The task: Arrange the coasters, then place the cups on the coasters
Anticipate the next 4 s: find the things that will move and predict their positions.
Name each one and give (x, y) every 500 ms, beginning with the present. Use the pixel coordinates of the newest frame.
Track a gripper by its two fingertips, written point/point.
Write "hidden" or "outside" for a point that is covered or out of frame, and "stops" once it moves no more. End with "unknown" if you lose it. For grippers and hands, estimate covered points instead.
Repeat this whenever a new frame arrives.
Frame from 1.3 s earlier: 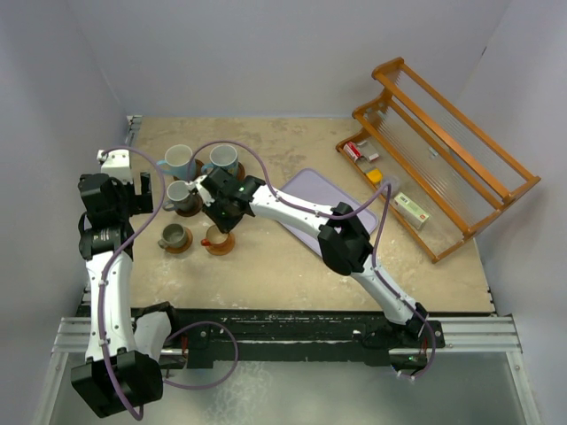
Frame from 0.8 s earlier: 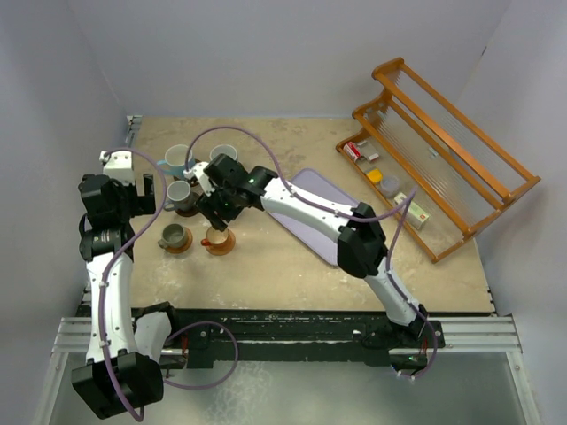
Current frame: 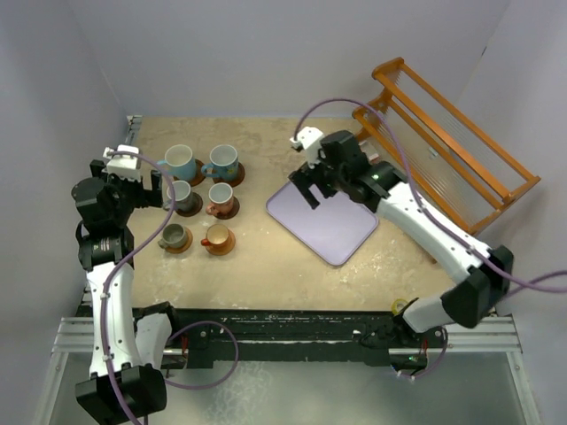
robot's left gripper: (123, 172)/(160, 178) (135, 171)/(170, 178) (144, 178)/(178, 186) (143, 178)/(178, 186) (141, 177)/(176, 184) (154, 174)/(188, 183) (137, 173)/(174, 178) (128, 174)/(167, 177) (129, 178)/(168, 180)
robot's right gripper: (305, 194)/(329, 170) (359, 198)/(392, 181) (371, 201)/(406, 189) (384, 201)/(421, 192) (387, 200)/(424, 192) (388, 200)/(425, 192) (392, 199)/(430, 191) stops

